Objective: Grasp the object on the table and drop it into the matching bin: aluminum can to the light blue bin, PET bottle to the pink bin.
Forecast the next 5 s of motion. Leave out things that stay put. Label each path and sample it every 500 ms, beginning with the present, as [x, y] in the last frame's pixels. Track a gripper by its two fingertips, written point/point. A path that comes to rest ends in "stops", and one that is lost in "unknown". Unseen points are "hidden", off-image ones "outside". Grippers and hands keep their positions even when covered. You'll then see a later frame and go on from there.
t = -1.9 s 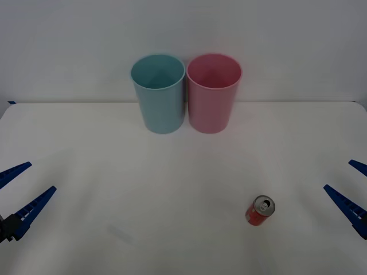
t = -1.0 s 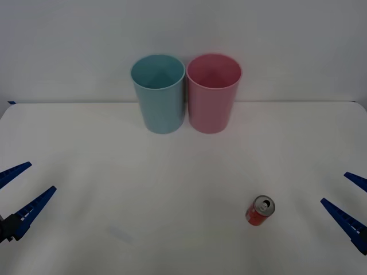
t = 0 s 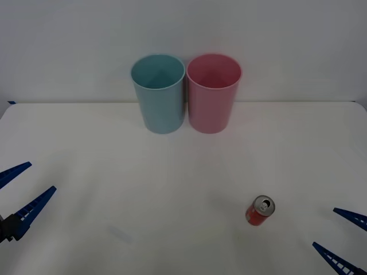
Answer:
red aluminum can: [260, 210] [260, 210] [260, 210] [260, 210] [260, 210] [260, 210] [260, 210] [261, 210] [264, 209] [263, 201] [264, 187]
robot's right gripper: [318, 243]/[336, 212] [304, 249]/[321, 219] [290, 245]/[306, 216] [275, 234]/[293, 208] [260, 224]/[279, 200] [250, 219]/[270, 196] [245, 216]/[265, 193] [249, 210]/[261, 196] [254, 203]/[256, 201] [253, 196]/[254, 194] [252, 182]/[254, 180]

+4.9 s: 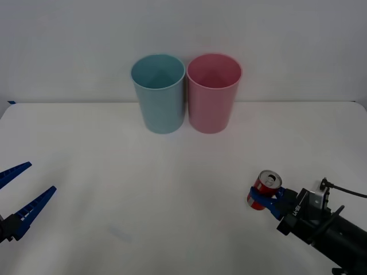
red aluminum can: [264, 190] [261, 169] [247, 139] [233, 108] [218, 78] [202, 52] [183, 43] [167, 36] [159, 34] [161, 58] hidden
robot's right gripper: [253, 185]/[254, 183] [248, 164]/[249, 162] [241, 138]/[243, 136] [222, 100]/[225, 98] [204, 70]/[206, 68] [190, 45]/[192, 44] [170, 32]/[172, 31] [155, 31]/[157, 30] [149, 29]/[152, 28] [147, 29]/[152, 27] [134, 34]/[165, 23]

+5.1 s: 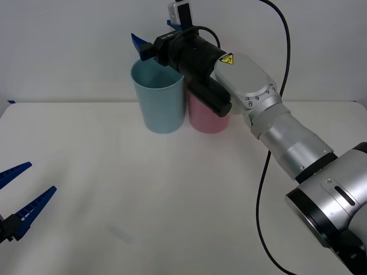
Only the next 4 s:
robot's right gripper: [133, 34]/[166, 23] [138, 39]/[170, 26] [158, 60]/[189, 40] [181, 88]/[211, 61] [212, 123]/[240, 91] [252, 156]/[277, 122] [292, 183]/[318, 151] [310, 186]/[336, 161] [314, 188]/[340, 166]

